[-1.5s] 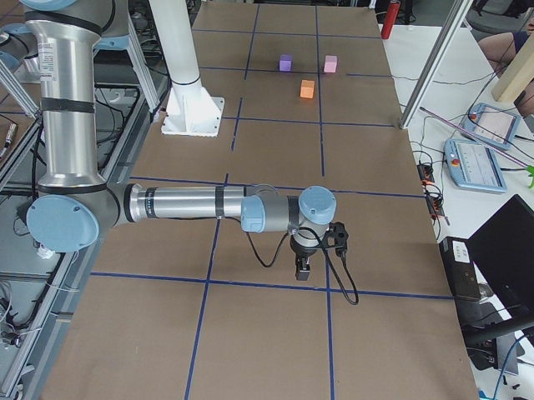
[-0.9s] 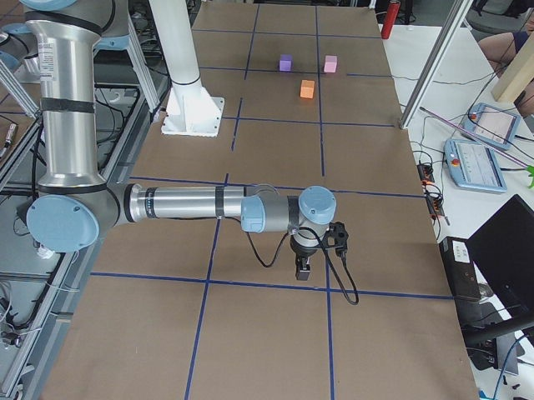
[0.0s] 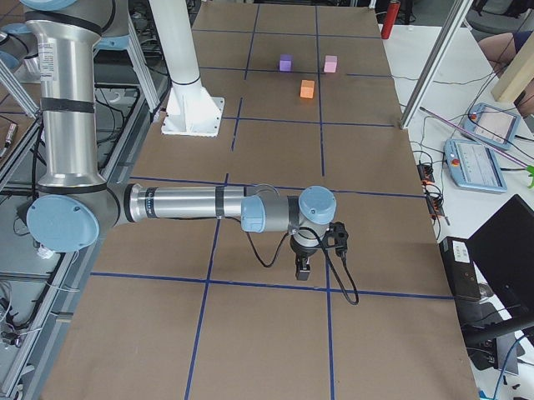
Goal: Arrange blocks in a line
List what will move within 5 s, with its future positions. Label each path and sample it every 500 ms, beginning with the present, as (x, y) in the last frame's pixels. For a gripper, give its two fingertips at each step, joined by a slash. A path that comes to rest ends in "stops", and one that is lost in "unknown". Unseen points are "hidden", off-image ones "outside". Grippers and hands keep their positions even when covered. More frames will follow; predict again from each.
orange block: (307, 89) (307, 89) (307, 89) (307, 89) (307, 89) (307, 89) (307, 89) (307, 89) (307, 89) (307, 89) (308, 77)
robot's left gripper: outside (316, 10)/(314, 17) (320, 32)/(317, 39) (315, 47)/(311, 54) (307, 65)/(303, 73) (303, 77)/(300, 86) (302, 79)/(302, 88) (302, 82)/(302, 91) (304, 85)/(304, 94) (304, 89)/(303, 95) (311, 71)/(311, 76)

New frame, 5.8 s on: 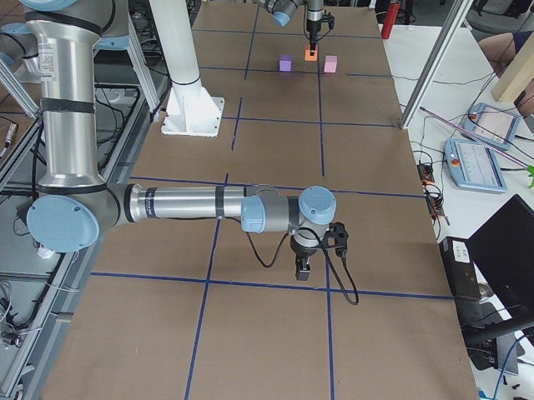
orange block: (311, 53) (311, 55) (310, 58) (308, 61) stops
robot's left gripper: (307, 53)/(307, 57) (307, 58)/(307, 62) (305, 62)/(305, 67) (304, 64)/(304, 68) (303, 64)/(303, 69) (304, 59)/(304, 67) (310, 43)/(311, 50) (316, 29)/(316, 36) outside/(316, 6) outside outside

